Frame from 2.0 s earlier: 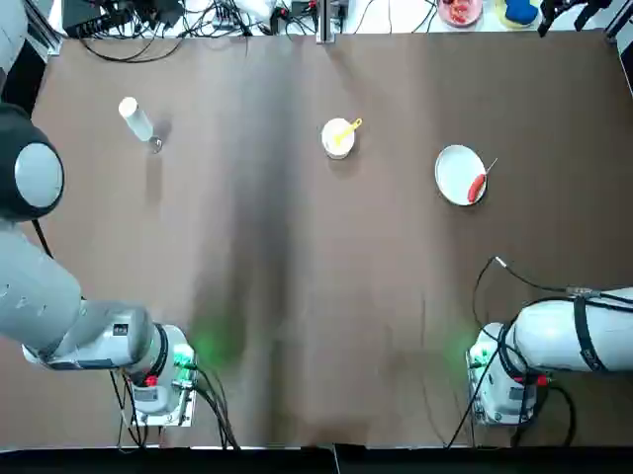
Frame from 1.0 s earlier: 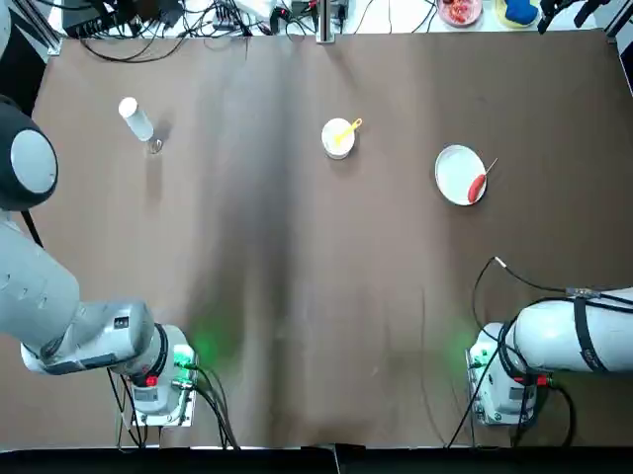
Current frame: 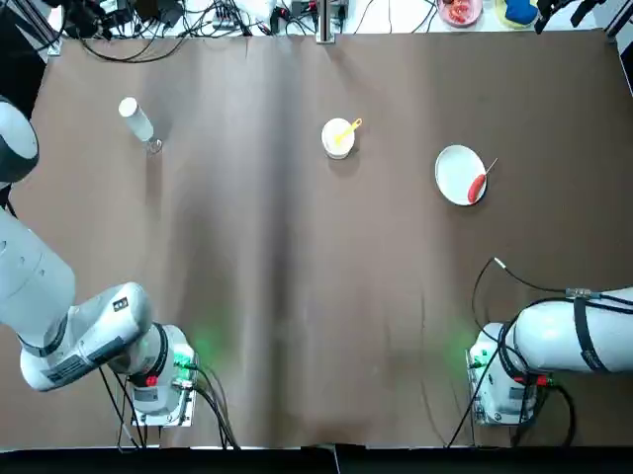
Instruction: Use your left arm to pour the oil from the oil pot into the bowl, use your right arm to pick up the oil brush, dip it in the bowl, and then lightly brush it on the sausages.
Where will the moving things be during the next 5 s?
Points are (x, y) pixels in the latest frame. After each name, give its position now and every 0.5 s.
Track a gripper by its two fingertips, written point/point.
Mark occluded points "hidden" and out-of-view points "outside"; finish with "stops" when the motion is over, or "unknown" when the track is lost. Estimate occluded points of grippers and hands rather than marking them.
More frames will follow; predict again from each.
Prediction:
left gripper: (111, 20)/(107, 39) (107, 44)/(109, 75) (120, 75)/(120, 105) (122, 81)/(122, 110) (122, 83)/(122, 113) (122, 85)/(122, 115) (125, 89)/(125, 118) (125, 87)/(124, 115) (123, 85)/(123, 113) (125, 88)/(125, 118) (132, 99)/(131, 127)

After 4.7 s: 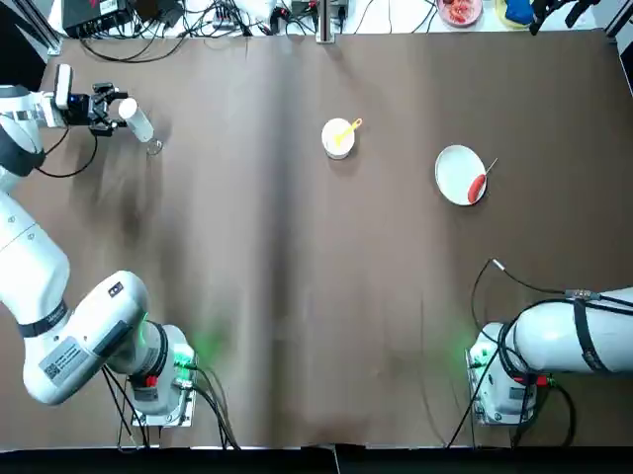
clear oil bottle with white cap: (139, 125) (139, 125) (140, 123) (141, 121) (144, 113) (164, 82) (205, 64) (254, 74) (291, 98) (313, 118) (310, 111)
left gripper: (129, 95)/(128, 124) (135, 102)/(134, 130) (140, 104)/(140, 130) (146, 104)/(145, 129) (150, 100)/(151, 122) (170, 71)/(171, 94) (211, 54)/(211, 77) (260, 62)/(257, 85) (300, 89)/(292, 114) (324, 107)/(311, 134) (321, 101)/(309, 127)
right gripper: (534, 35)/(570, 28) (534, 35)/(570, 28) (535, 35)/(570, 28) (535, 35)/(571, 28) (535, 35)/(570, 28) (534, 35)/(570, 28) (528, 36)/(563, 30) (515, 42)/(548, 37) (493, 61)/(522, 54) (462, 87)/(488, 85) (444, 103)/(468, 106)

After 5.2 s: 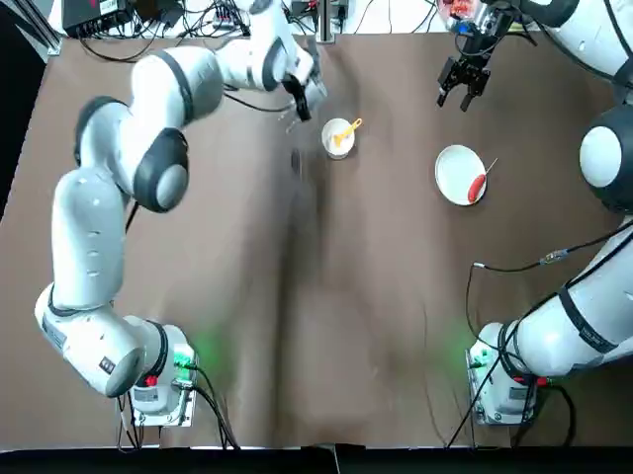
clear oil bottle with white cap: (307, 104) (249, 80) (194, 88) (166, 99) (161, 107) (160, 114) stops
yellow-handled oil brush: (345, 134) (345, 134) (345, 134) (345, 134) (345, 134) (345, 134) (345, 134) (345, 134) (345, 134) (345, 130) (364, 117)
left gripper: (316, 95)/(306, 119) (258, 70)/(251, 93) (201, 79)/(198, 100) (175, 92)/(171, 113) (169, 98)/(165, 122) (169, 103)/(164, 130) (160, 95)/(155, 122) (138, 67)/(136, 92) (140, 43)/(141, 66) (199, 51)/(195, 70) (198, 23)/(193, 40)
right gripper: (440, 106)/(464, 111) (404, 106)/(425, 113) (379, 98)/(392, 105) (363, 111)/(374, 117) (358, 118)/(368, 123) (356, 123)/(363, 127) (355, 125)/(360, 128) (354, 123)/(358, 126) (353, 120)/(356, 122) (353, 115)/(356, 117) (374, 98)/(377, 100)

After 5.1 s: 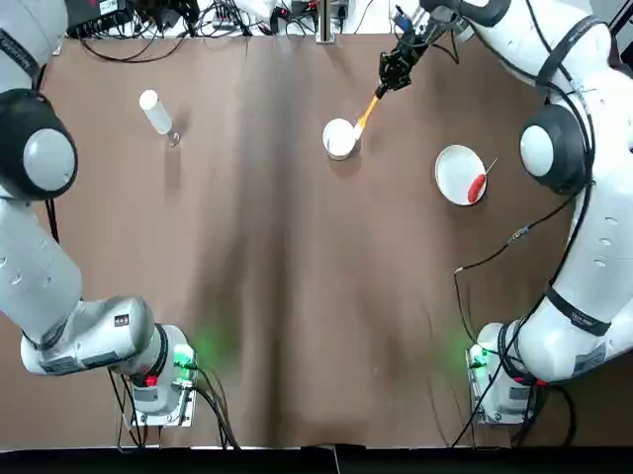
yellow-handled oil brush: (367, 116) (412, 127) (463, 146) (477, 154) (474, 164) (477, 163) (481, 150) (472, 163) (467, 182) (474, 158) (430, 128)
left gripper: (197, 19)/(192, 36) (180, 13)/(174, 29) (177, 13)/(171, 29) (170, 12)/(163, 28) (172, 13)/(165, 30) (169, 20)/(164, 40) (145, 18)/(139, 37) (107, 19)/(86, 38) (99, 18)/(77, 38) stops
right gripper: (377, 96)/(380, 98) (420, 103)/(423, 105) (466, 122)/(470, 123) (478, 131)/(482, 132) (475, 140)/(480, 141) (477, 140)/(482, 141) (481, 126)/(485, 127) (470, 141)/(475, 141) (462, 160)/(467, 160) (472, 135)/(477, 135) (433, 105)/(438, 107)

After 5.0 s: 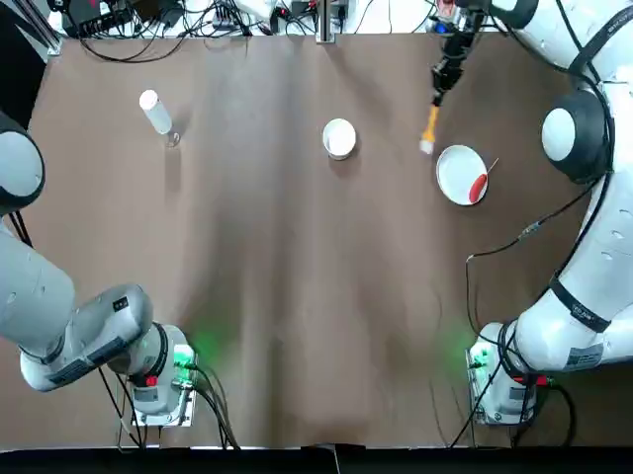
yellow-handled oil brush: (430, 128) (359, 116) (346, 123) (345, 128) stops
left gripper: (99, 18)/(77, 38) (99, 18)/(77, 38) (99, 18)/(77, 38) (99, 18)/(77, 38) (99, 18)/(77, 38) (99, 18)/(77, 38) (102, 19)/(79, 38) (105, 20)/(81, 38) (109, 21)/(84, 38) stops
right gripper: (433, 105)/(438, 107) (369, 95)/(372, 97) (356, 105)/(359, 107) (355, 110)/(358, 112) (354, 115)/(357, 117) (354, 116)/(359, 121) (361, 109)/(372, 117) (370, 100)/(386, 111) (408, 73)/(429, 79) (459, 34)/(490, 33) (484, 27)/(520, 22)

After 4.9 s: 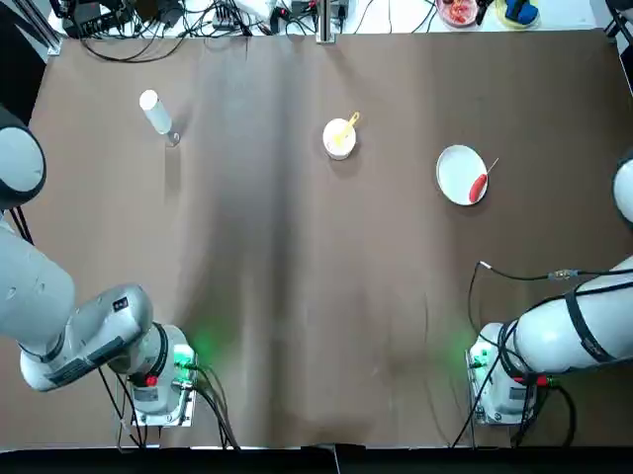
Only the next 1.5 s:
left gripper: (109, 21)/(84, 38) (121, 18)/(99, 35) (133, 15)/(114, 32) (141, 14)/(124, 31)
right gripper: (478, 24)/(513, 20) (501, 37)/(537, 30) (518, 45)/(555, 36) (523, 45)/(561, 38)

